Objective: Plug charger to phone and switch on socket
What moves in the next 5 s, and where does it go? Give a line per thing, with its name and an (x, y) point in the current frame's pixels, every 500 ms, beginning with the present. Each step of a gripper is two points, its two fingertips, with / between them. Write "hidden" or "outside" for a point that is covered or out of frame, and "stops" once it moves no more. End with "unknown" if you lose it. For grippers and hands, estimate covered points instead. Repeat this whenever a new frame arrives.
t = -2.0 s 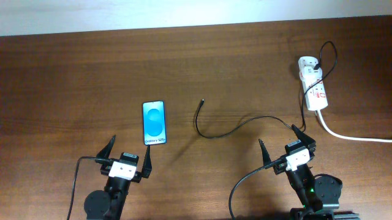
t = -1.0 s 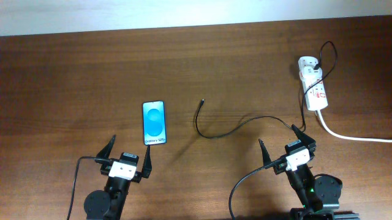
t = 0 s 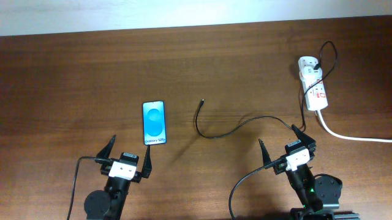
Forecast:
robot's left gripper: (115, 137)/(147, 145) (115, 137)/(147, 145) (115, 137)/(147, 145) (115, 137)/(148, 145) (116, 137)/(148, 145) (116, 137)/(148, 145) (115, 137)/(147, 145) (115, 137)/(147, 145) (114, 136)/(147, 143) (109, 133)/(144, 140) (106, 121)/(142, 129)

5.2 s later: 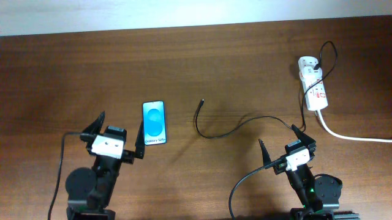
robot's left gripper: (104, 114)/(140, 122) (109, 97)/(143, 105) (126, 80)/(155, 89) (135, 84)/(162, 93) (129, 72)/(157, 76) (133, 88)/(161, 90) (137, 110)/(164, 108) (141, 117)/(168, 115) (140, 121)/(167, 119) (141, 125)/(167, 122) (141, 125)/(167, 122)

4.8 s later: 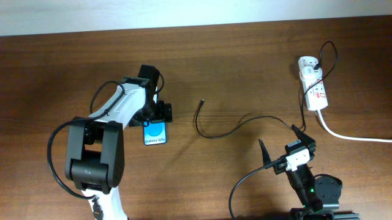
blue-screen smartphone: (154, 122) (154, 122) (155, 122) (156, 122) (157, 120) (157, 119) (157, 117) (157, 102) (162, 99) (165, 103) (171, 106)
robot's left gripper: (141, 125)/(167, 122) (142, 124)/(168, 122) (144, 123)/(166, 121) (145, 121)/(167, 119) (144, 122)/(169, 119) (145, 122)/(169, 120) (147, 121)/(167, 119) (147, 100)/(168, 97) (153, 100)/(174, 97) (155, 104)/(176, 101) (163, 108)/(183, 102)

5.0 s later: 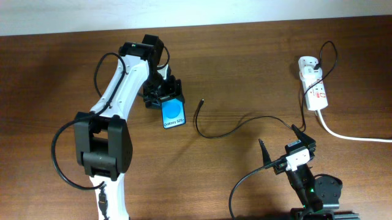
blue-screen smartphone: (171, 106) (176, 108) (186, 107) (195, 105) (198, 104) (201, 100) (202, 96) (201, 90) (192, 84) (170, 76) (164, 76)
robot's left gripper: (163, 108)/(183, 102) (169, 110)/(187, 101) (180, 111)/(196, 97) (191, 109)/(205, 92) (193, 109)/(206, 90) (197, 108)/(208, 87) (198, 106)/(206, 83) (198, 100)/(204, 76) (189, 94)/(193, 70) (169, 88)/(170, 63) (162, 87)/(163, 63)

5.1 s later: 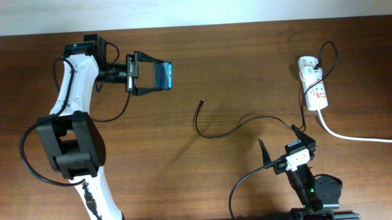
blue-screen smartphone: (162, 76) (161, 79) (161, 80) (160, 81) (160, 81) (160, 81) (160, 81) (160, 81) (170, 89) (182, 97) (186, 99)
robot's left gripper: (162, 87)/(163, 63) (161, 90)/(162, 66) (160, 91)/(162, 67) (159, 92)/(162, 68) (159, 93)/(161, 69) (159, 93)/(161, 69) (159, 93)/(161, 69) (159, 93)/(161, 70) (168, 100)/(172, 77) (178, 108)/(187, 88) (182, 109)/(191, 89)
robot's right gripper: (261, 139)/(291, 126) (260, 139)/(291, 125) (261, 137)/(290, 126) (258, 127)/(285, 115) (252, 120)/(276, 108) (247, 121)/(267, 116) (257, 118)/(282, 121) (264, 121)/(292, 127) (254, 109)/(274, 112) (236, 103)/(255, 106) (197, 101)/(214, 106)

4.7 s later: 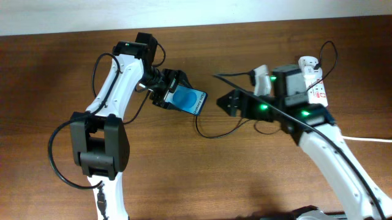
blue-screen smartphone: (186, 99) (187, 100) (186, 99) (186, 98) (186, 97) (188, 97) (197, 95) (217, 86) (237, 72) (248, 61) (236, 59)
robot's left gripper: (181, 109)/(190, 89) (182, 109)/(191, 89) (182, 109)/(191, 89) (182, 109)/(191, 89) (181, 107)/(190, 87) (182, 110)/(194, 84) (182, 105)/(196, 79) (189, 90)/(204, 67) (201, 76)/(211, 56) (205, 69)/(213, 50) (206, 61)/(213, 44)
robot's right gripper: (218, 102)/(236, 105) (190, 102)/(205, 107) (185, 101)/(194, 105) (187, 101)/(190, 102) (187, 99)/(187, 99) (190, 96)/(190, 96) (203, 93)/(203, 93) (228, 89)/(228, 89) (238, 85)/(238, 85) (251, 65)/(251, 65) (233, 62)/(233, 62)

